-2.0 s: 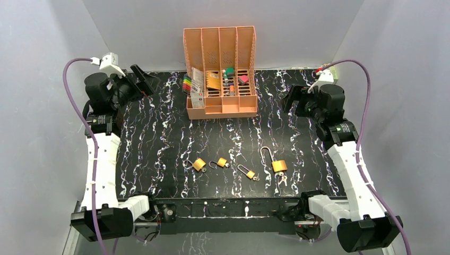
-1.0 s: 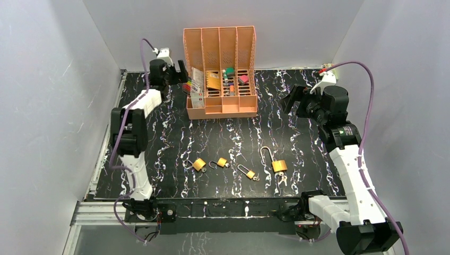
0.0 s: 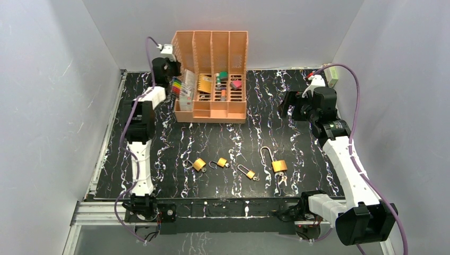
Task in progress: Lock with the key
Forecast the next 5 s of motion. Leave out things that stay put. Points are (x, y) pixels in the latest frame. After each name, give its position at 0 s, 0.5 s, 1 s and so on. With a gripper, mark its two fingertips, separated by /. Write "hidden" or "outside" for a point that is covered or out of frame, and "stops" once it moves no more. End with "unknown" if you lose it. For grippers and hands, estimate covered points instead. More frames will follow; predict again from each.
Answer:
orange desk organizer: (210, 77) (148, 82) (148, 82) (148, 82) (148, 82) (148, 78) (149, 72) stops
robot's left gripper: (178, 63)/(179, 63) (112, 65)/(127, 62) (110, 47)/(131, 43) (146, 114)/(164, 109) (152, 121)/(163, 118) (144, 119)/(154, 116) (140, 108)/(153, 104) (125, 77)/(146, 74) (140, 98)/(158, 92) (143, 98)/(159, 92) (150, 97)/(165, 89)
robot's right gripper: (278, 107)/(296, 108) (273, 104)/(291, 106) (272, 108)/(289, 109) (276, 115)/(294, 114) (281, 118)/(300, 118) (280, 119)/(299, 119) (272, 130)/(290, 130) (221, 161)/(236, 149) (193, 165)/(206, 152) (190, 173)/(201, 161) (195, 171)/(202, 164)

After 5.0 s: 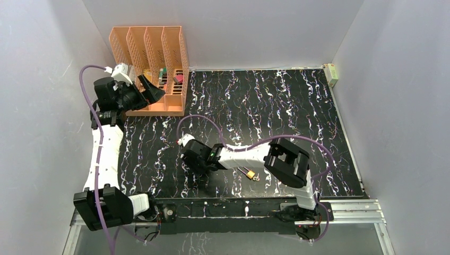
medium brass padlock: hidden (213, 128) (218, 122) (221, 118) (224, 101) (226, 91) (228, 87) (229, 85) (229, 86) (231, 88) (228, 93)
silver key with ring: hidden hidden hidden hidden (235, 106) (238, 96) (239, 93) (239, 91) hidden hidden hidden
robot's left gripper: (148, 98)/(164, 91) (182, 96)/(193, 91) (206, 103)/(207, 107) (215, 113)/(216, 115) (217, 102)/(217, 102) (218, 84)/(218, 84) (220, 80)/(220, 81) (221, 77)/(221, 78) (221, 75)/(221, 76) (217, 73)/(215, 84) (207, 77)/(204, 88)
robot's right gripper: (195, 171)/(202, 164) (202, 166)/(208, 160) (222, 126)/(225, 123) (221, 123)/(225, 120) (227, 110)/(236, 101) (229, 103)/(236, 90) (223, 90)/(227, 79) (220, 92)/(227, 76) (221, 90)/(226, 79) (222, 87)/(223, 84) (228, 95)/(228, 92)

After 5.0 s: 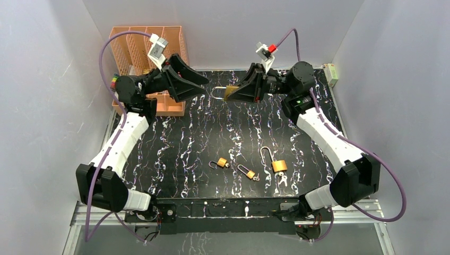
medium brass padlock: (228, 93) (228, 92) (229, 91) (231, 88) (231, 85) hidden hidden hidden hidden hidden (238, 87)
robot's left gripper: (209, 80)/(207, 89) (213, 89)/(213, 90) (214, 88)/(214, 89) (219, 86)/(219, 87) (221, 82)/(221, 83) (244, 102)/(245, 102) (243, 99)/(245, 104) (241, 94)/(240, 105) (243, 93)/(243, 93) (224, 85)/(224, 86) (226, 80)/(226, 81)
robot's right gripper: (227, 96)/(226, 94) (226, 95)/(226, 93) (226, 95)/(226, 93) (227, 93)/(227, 91) (226, 85)/(226, 83) (215, 78)/(215, 75) (219, 83)/(220, 80) (226, 75)/(227, 72) (224, 73)/(225, 71) (232, 84)/(233, 82) (234, 82)/(235, 80)

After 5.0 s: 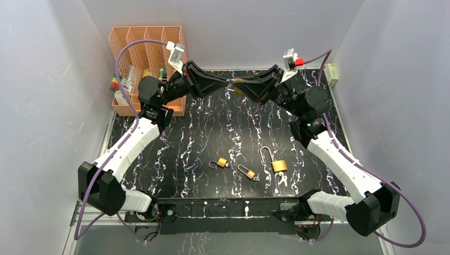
medium brass padlock: (238, 87) (239, 87) (240, 86) (241, 82) (236, 74) (235, 76) (224, 74) (198, 77) hidden hidden (195, 108)
silver key with ring: hidden hidden hidden hidden (251, 78) (251, 79) (253, 78) (249, 81) hidden hidden (204, 115)
robot's left gripper: (226, 79)/(226, 80) (219, 69)/(221, 76) (227, 78)/(227, 86) (234, 81)/(235, 82) (229, 70)/(229, 71) (228, 71)/(228, 72) (213, 65)/(213, 66) (191, 81)/(193, 81) (189, 107)/(191, 108) (193, 107)/(194, 107) (189, 102)/(197, 103)
robot's right gripper: (234, 82)/(235, 80) (235, 84)/(237, 82) (234, 80)/(235, 78) (235, 79)/(237, 75) (246, 85)/(253, 72) (244, 81)/(248, 73) (264, 77)/(264, 77) (247, 84)/(247, 84) (221, 107)/(221, 107) (207, 114)/(207, 114) (205, 117)/(212, 113)

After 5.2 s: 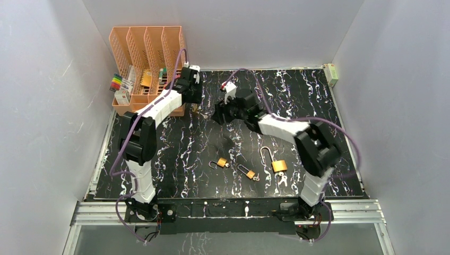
small brass padlock: (220, 163) hidden hidden hidden (219, 156) (219, 126) (216, 124) (214, 125) (217, 115) (220, 110) (224, 108)
small silver key: (227, 166) hidden hidden hidden hidden hidden hidden (224, 130) (226, 120) (226, 118) hidden
robot's left gripper: (187, 99)/(197, 99) (173, 89)/(194, 89) (174, 107)/(195, 107) (175, 109)/(196, 109) (186, 112)/(202, 115) (206, 125)/(210, 132) (209, 126)/(209, 127) (210, 123)/(210, 123) (210, 114)/(210, 114) (210, 112)/(210, 113) (209, 105)/(208, 115)
robot's right gripper: (211, 118)/(219, 112) (221, 155)/(227, 143) (220, 170)/(225, 157) (220, 168)/(223, 162) (221, 156)/(224, 152) (219, 129)/(221, 123) (218, 128)/(220, 123) (220, 134)/(228, 117) (214, 126)/(219, 112) (213, 114)/(213, 114) (228, 105)/(228, 105)

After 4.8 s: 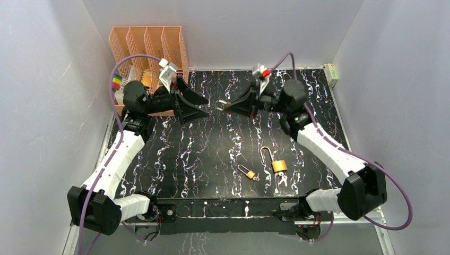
small brass padlock: (224, 106) (224, 111) (221, 111) (221, 109) (222, 109) (222, 104) (222, 100) (223, 100) (222, 97) (222, 97) (205, 90)
small silver key: hidden hidden hidden hidden hidden hidden hidden hidden (232, 99) (231, 99) (245, 102)
robot's left gripper: (208, 101)/(210, 113) (212, 108)/(210, 115) (215, 109)/(215, 114) (215, 110)/(215, 111) (219, 111)/(219, 111) (222, 105)/(222, 106) (219, 98)/(220, 99) (218, 99)/(218, 99) (217, 96)/(217, 97) (216, 95)/(216, 96) (200, 90)/(201, 91)
robot's right gripper: (224, 107)/(224, 107) (225, 112)/(225, 112) (221, 112)/(221, 112) (220, 110)/(220, 110) (220, 110)/(219, 110) (218, 104)/(218, 104) (219, 98)/(219, 98) (228, 98)/(230, 87) (230, 102)/(231, 95) (229, 101)/(229, 101) (248, 102)/(248, 102)

